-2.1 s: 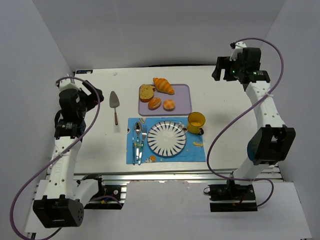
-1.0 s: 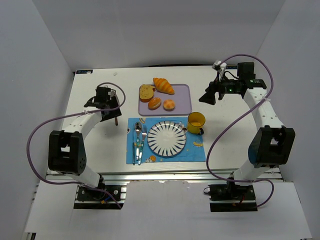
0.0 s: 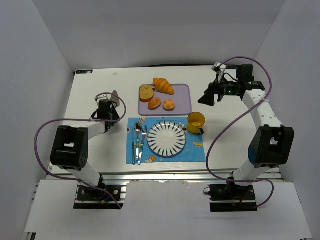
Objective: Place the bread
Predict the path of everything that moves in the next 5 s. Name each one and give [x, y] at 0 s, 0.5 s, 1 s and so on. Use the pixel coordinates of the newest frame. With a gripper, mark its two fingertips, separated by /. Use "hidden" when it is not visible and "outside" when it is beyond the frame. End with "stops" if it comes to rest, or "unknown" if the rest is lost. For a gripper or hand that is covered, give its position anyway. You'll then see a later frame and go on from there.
metal cake server with wooden handle: [114, 106] [113, 106] [115, 102] [128, 94] [146, 109] [151, 121] [151, 120] [149, 115] [147, 116] stops
robot's left gripper: [111, 119]/[117, 117] [112, 120]/[116, 118] [113, 120]/[114, 119] [124, 107]/[125, 106] [142, 119]/[144, 119] [147, 129]/[149, 129] [148, 127]/[150, 126] [146, 122]/[148, 122] [143, 128]/[145, 128] stops

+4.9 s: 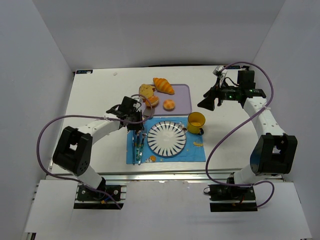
metal cake server with wooden handle: [146, 117] [145, 118] [143, 122] [149, 128] [153, 137] [161, 144] [165, 147] [170, 146] [138, 115] [114, 109] [109, 107]
oval bread roll: [152, 101] [151, 101] [150, 106] [156, 113] [161, 122] [169, 131] [174, 136] stops
robot's left gripper: [142, 129]/[143, 129] [140, 130]/[142, 130] [137, 137]/[139, 137] [141, 143]/[143, 144] [144, 152]/[145, 152] [151, 158]/[153, 158] [157, 162]/[159, 162] [156, 160]/[158, 159] [134, 128]/[135, 127] [110, 121]/[112, 121] [107, 123]/[113, 122]

